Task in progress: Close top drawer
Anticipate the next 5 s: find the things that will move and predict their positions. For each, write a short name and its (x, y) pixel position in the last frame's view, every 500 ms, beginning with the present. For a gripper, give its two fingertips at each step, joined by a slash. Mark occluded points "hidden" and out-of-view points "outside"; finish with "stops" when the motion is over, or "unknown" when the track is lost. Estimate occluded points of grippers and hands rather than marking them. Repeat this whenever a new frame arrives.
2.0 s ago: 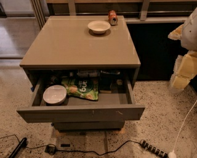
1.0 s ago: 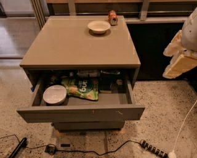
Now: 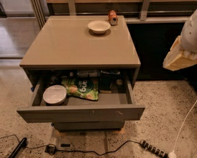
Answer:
robot gripper: (164, 63)/(164, 67) (164, 76)/(165, 80) (165, 89)/(165, 93) (161, 105)/(162, 109) (158, 125)/(159, 129) (157, 133)/(158, 137) (156, 140)/(157, 144) (153, 153)/(154, 157) (144, 152)/(145, 156) (136, 151)/(137, 155) (129, 149)/(130, 152)

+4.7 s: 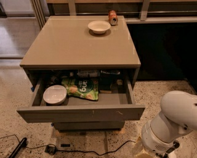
robot gripper: (133, 151)/(134, 155) (127, 148)/(128, 151) (121, 144)/(122, 147) (119, 141)/(120, 145) (118, 139)/(118, 142) (115, 135)/(116, 138) (112, 129)/(112, 132) (110, 126)/(110, 128) (110, 126)/(110, 128) (110, 126)/(110, 128) (111, 120)/(112, 134)

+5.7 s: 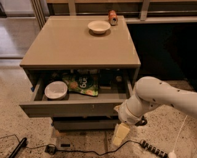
grey top drawer: (82, 98) (82, 98) (82, 98) (82, 98) (82, 98) (82, 97) (82, 96) (83, 96) (83, 96) (83, 91) (83, 89)
robot gripper: (114, 108)/(114, 146) (112, 116)/(112, 138) (110, 126)/(110, 128) (108, 124)/(108, 126) (106, 122)/(107, 124) (104, 116)/(104, 119) (102, 113)/(102, 115) (103, 113)/(103, 116) (104, 110)/(102, 119) (107, 101)/(104, 129) (106, 103)/(102, 127)

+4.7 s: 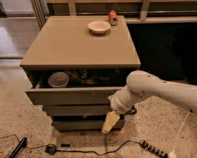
robot gripper: (108, 98)/(104, 132) (105, 106)/(102, 125) (103, 114)/(103, 117) (101, 116)/(101, 119) (100, 110)/(100, 113) (101, 109)/(101, 111) (102, 105)/(102, 106) (102, 105)/(102, 106) (102, 105)/(102, 106) (107, 98)/(100, 113) (112, 92)/(99, 118)

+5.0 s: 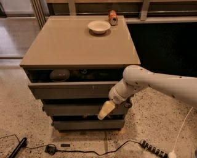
robot gripper: (112, 92)/(99, 118) (108, 96)/(100, 114) (102, 105)/(102, 107) (102, 105)/(102, 107) (102, 106)/(103, 108) (102, 104)/(103, 106) (102, 99)/(103, 101) (102, 99)/(102, 101) (102, 99)/(102, 101) (105, 96)/(101, 103) (113, 87)/(98, 109)

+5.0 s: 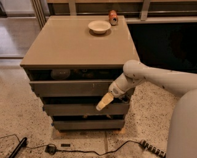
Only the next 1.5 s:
robot gripper: (113, 87)/(98, 109) (114, 88)/(98, 109) (122, 94)/(107, 116) (129, 99)/(116, 123)

